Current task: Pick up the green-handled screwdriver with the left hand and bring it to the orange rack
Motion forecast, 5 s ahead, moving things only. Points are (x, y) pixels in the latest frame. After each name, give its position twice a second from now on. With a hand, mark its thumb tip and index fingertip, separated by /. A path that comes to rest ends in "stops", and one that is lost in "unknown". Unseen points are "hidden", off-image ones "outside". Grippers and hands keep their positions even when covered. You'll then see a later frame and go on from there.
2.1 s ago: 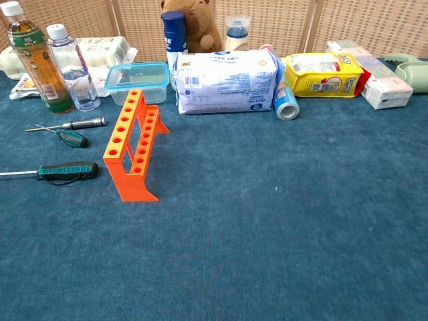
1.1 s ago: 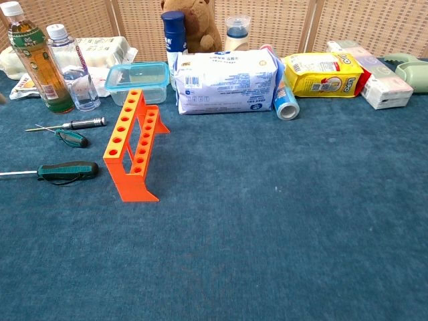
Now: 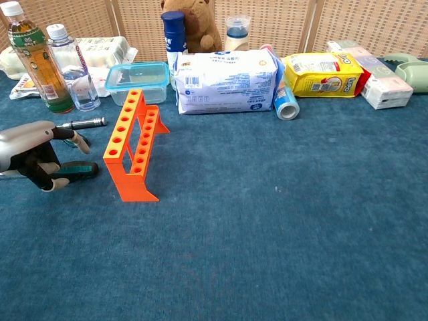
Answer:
large green-handled screwdriver: (53, 172) (53, 172) (51, 174) (43, 171) (25, 145) (6, 118) (15, 97) (17, 85) (21, 84) (36, 85) (47, 81)
left robot hand: (68, 181)/(88, 152) (72, 186)/(91, 162) (72, 189)/(87, 174) (63, 183)/(79, 168) (27, 150)/(47, 132) (4, 109)/(13, 89) outside outside outside outside (0, 49)/(11, 12)

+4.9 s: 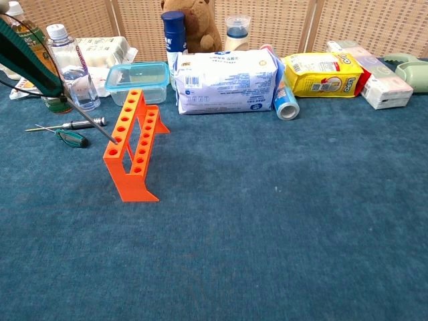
large green-handled screwdriver: (45, 80) (51, 86) (53, 87) (51, 86) (47, 77) (44, 82) (46, 86) (43, 89) (43, 90) (50, 89) (57, 86)
left robot hand: (0, 47)/(7, 9) (0, 55)/(24, 21) (0, 63)/(31, 27) (0, 62)/(28, 25) (0, 41)/(9, 3) (0, 48)/(8, 11) (0, 54)/(15, 19) (0, 58)/(12, 22) (0, 59)/(13, 24) (0, 63)/(26, 28) (12, 66)/(45, 34)

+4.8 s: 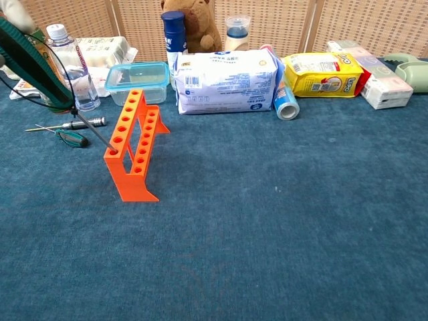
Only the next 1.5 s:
large green-handled screwdriver: (52, 88) (64, 85) (74, 89) (95, 99)
left robot hand: (0, 66)/(35, 31) (31, 67)/(59, 39) (49, 72)/(73, 48) (72, 78)/(101, 54)

